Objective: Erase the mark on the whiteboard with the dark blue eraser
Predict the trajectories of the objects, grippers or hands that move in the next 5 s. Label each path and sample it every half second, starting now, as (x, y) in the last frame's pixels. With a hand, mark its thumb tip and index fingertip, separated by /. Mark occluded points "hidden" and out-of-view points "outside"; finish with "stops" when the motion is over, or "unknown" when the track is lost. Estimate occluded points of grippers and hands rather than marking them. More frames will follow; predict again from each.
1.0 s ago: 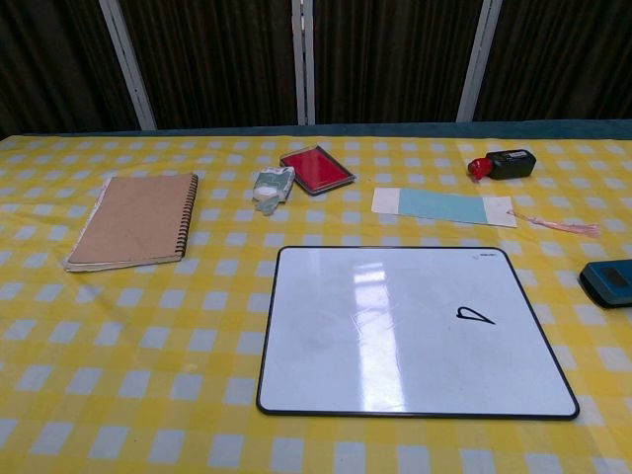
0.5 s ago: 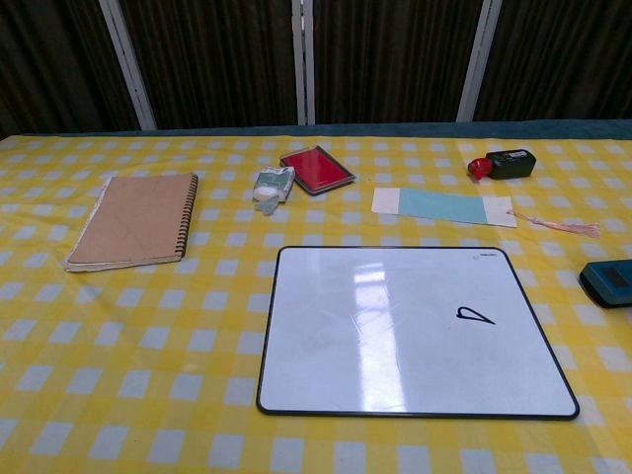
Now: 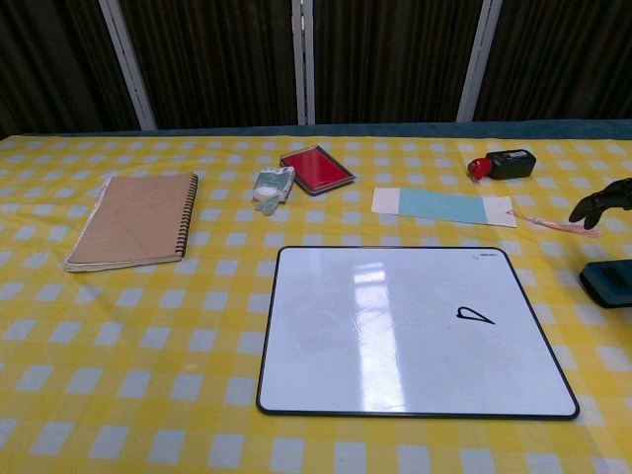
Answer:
dark blue eraser: (628, 282) (628, 282) (625, 282) (584, 253) (489, 266) (467, 292) (493, 317) (498, 329) (473, 292) (476, 312) (489, 348)
right robot hand: (630, 255)/(572, 220) (630, 286)/(590, 242) (630, 301)/(601, 266) (598, 274)/(558, 231) (501, 282)/(463, 248) (484, 310)/(439, 277) (511, 335)/(461, 302) (515, 347)/(463, 311) (488, 310)/(443, 277) (493, 331)/(445, 296) (508, 365)/(452, 330)

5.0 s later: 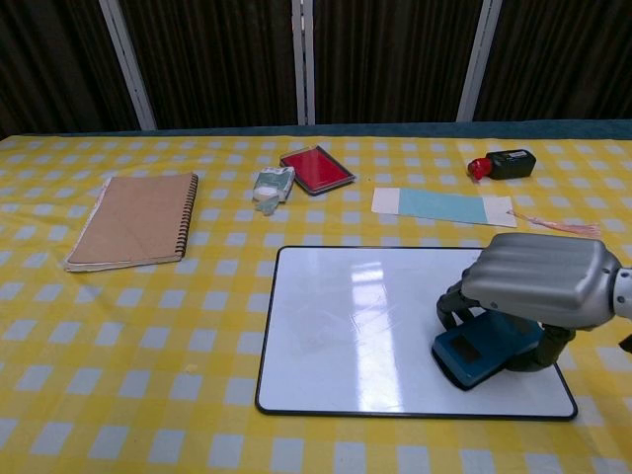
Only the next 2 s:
dark blue eraser: (489, 348) (472, 278) (509, 228) (585, 251) (585, 262)
right robot hand: (508, 365)/(452, 330) (487, 295)/(445, 263) (519, 247)/(482, 210) (605, 256)/(557, 221) (630, 216)/(554, 184)

